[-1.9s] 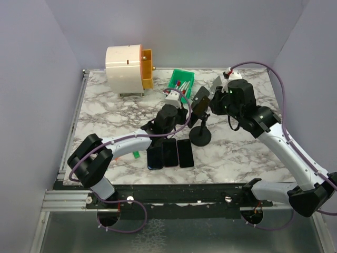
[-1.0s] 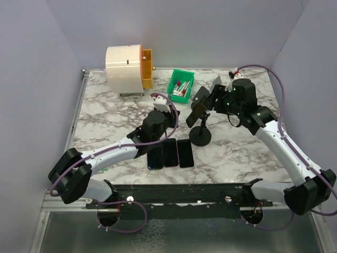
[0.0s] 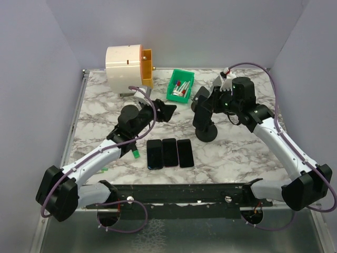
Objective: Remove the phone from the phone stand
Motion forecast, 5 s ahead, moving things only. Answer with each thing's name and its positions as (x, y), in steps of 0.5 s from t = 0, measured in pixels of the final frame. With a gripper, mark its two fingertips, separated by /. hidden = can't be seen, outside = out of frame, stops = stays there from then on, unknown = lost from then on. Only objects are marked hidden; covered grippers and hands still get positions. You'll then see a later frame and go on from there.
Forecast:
black phone: (202, 115) (201, 119) (200, 119) (201, 120) (200, 121) (199, 121) (199, 121) (200, 120) (201, 119) (203, 118) (210, 120)
robot's left gripper: (165, 103)/(177, 106) (190, 108)/(192, 116) (194, 111)/(193, 116) (196, 112)/(196, 119) (193, 109)/(195, 118) (186, 115)/(189, 125) (194, 126)/(195, 130) (195, 127)/(195, 128) (195, 126)/(195, 128) (197, 126)/(198, 127) (202, 126)/(203, 127)
robot's right gripper: (203, 104)/(205, 103) (202, 111)/(203, 110) (201, 113)/(202, 112) (200, 113)/(201, 112) (199, 112)/(200, 111) (198, 112)/(199, 111) (198, 111)/(199, 110) (200, 110)/(201, 109) (202, 109)/(203, 109) (204, 108)/(218, 108) (205, 102)/(224, 101)

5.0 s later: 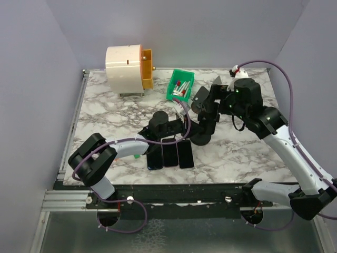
black phone: (210, 120) (210, 120) (209, 118) (209, 120) (208, 120) (207, 121) (207, 121) (207, 121) (207, 121) (207, 122) (204, 124)
robot's left gripper: (202, 126)/(203, 127) (204, 126)/(206, 127) (204, 125)/(205, 126) (204, 127)/(205, 128) (203, 127)/(204, 128) (203, 128)/(204, 129) (194, 120)/(202, 127) (194, 117)/(202, 121) (199, 115)/(203, 118) (200, 115)/(202, 116) (197, 115)/(198, 115)
robot's right gripper: (205, 101)/(224, 101) (205, 107)/(226, 107) (201, 107)/(221, 106) (201, 107)/(221, 105) (199, 109)/(218, 106) (199, 109)/(215, 107) (199, 109)/(215, 107) (199, 109)/(214, 107) stops

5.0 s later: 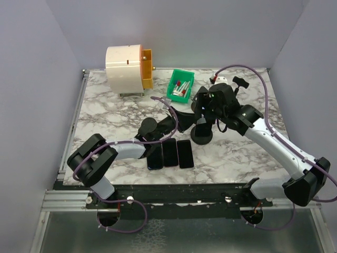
black phone: (204, 124) (203, 125) (203, 127) (203, 127) (206, 128) (207, 128) (204, 127) (204, 134) (208, 155) (208, 162) (205, 160)
black phone stand with round base: (203, 131) (203, 131) (204, 132) (204, 133) (206, 135) (214, 137) (206, 133) (203, 139) (205, 162) (206, 171) (205, 171)
robot's left gripper: (197, 115)/(197, 115) (197, 115)/(198, 115) (196, 116)/(197, 116) (196, 115)/(198, 117) (196, 119)/(199, 122) (199, 117)/(202, 120) (197, 117)/(199, 122) (193, 125)/(193, 132) (173, 124)/(177, 137) (170, 126)/(176, 136) (170, 126)/(177, 137)
robot's right gripper: (197, 109)/(212, 109) (198, 110)/(212, 111) (197, 111)/(209, 113) (198, 111)/(209, 113) (200, 111)/(210, 111) (203, 112)/(205, 112) (198, 113)/(200, 112) (202, 122)/(203, 121) (206, 147)/(206, 146) (203, 157)/(203, 156) (199, 153)/(199, 152)

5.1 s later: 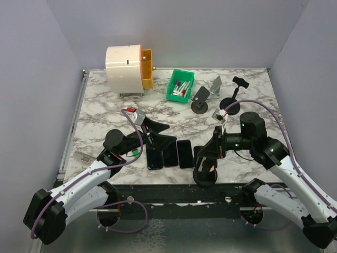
black phone: (205, 160) (206, 162) (207, 163) (207, 163) (206, 163) (208, 164) (212, 161) (212, 146) (211, 128) (203, 113) (198, 107)
black phone stand with round base: (205, 171) (206, 171) (207, 172) (207, 172) (207, 172) (207, 171) (207, 168) (206, 156) (204, 140) (197, 125) (193, 122)
robot's left gripper: (170, 126)/(177, 137) (170, 126)/(177, 137) (171, 128)/(178, 138) (193, 141)/(195, 153) (198, 148)/(200, 157) (202, 155)/(202, 156) (203, 152)/(203, 152) (203, 139)/(203, 139) (206, 126)/(206, 126) (195, 105)/(195, 105) (187, 97)/(187, 97)
robot's right gripper: (198, 153)/(199, 152) (198, 153)/(202, 147) (207, 142)/(216, 132) (210, 154)/(215, 148) (209, 155)/(210, 153) (209, 155)/(210, 154) (211, 149)/(221, 142) (217, 143)/(231, 136) (214, 139)/(228, 131) (212, 131)/(226, 123) (200, 125)/(217, 117)

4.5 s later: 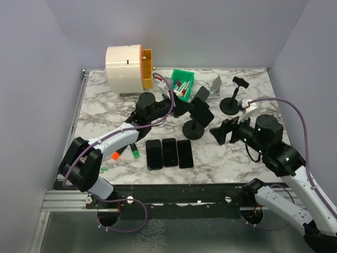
black phone: (202, 112) (198, 107) (194, 102) stops
black phone stand with round base: (196, 124) (193, 122) (191, 120) stops
robot's left gripper: (193, 104)/(193, 104) (187, 96)/(187, 96) (186, 94)/(186, 94) (186, 95)/(186, 95) (186, 93)/(186, 93) (186, 93)/(186, 93) (186, 92)/(186, 92) (178, 95)/(184, 94) (189, 103)/(198, 104) (178, 105)/(189, 104) (180, 104)/(189, 103)
robot's right gripper: (210, 129)/(225, 122) (199, 124)/(216, 116) (192, 117)/(207, 106) (190, 118)/(204, 108) (191, 122)/(205, 112) (190, 116)/(205, 107) (190, 116)/(203, 108) (191, 117)/(203, 109) stops

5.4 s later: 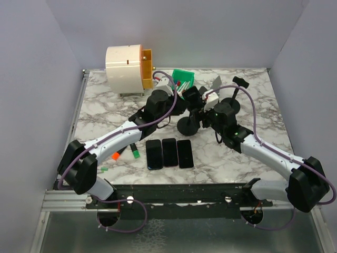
robot's left gripper: (186, 103)/(187, 102) (181, 108)/(181, 108) (176, 108)/(188, 108) (182, 107)/(191, 107) (187, 107)/(189, 107) (189, 106)/(189, 106) (176, 112)/(183, 112) (178, 109)/(187, 110) (187, 110)/(193, 111) (190, 109)/(192, 110) (187, 111)/(189, 112)
robot's right gripper: (192, 116)/(205, 110) (191, 116)/(205, 111) (191, 117)/(205, 112) (191, 117)/(204, 112) (191, 117)/(204, 113) (191, 118)/(204, 114) (189, 121)/(202, 117) stops

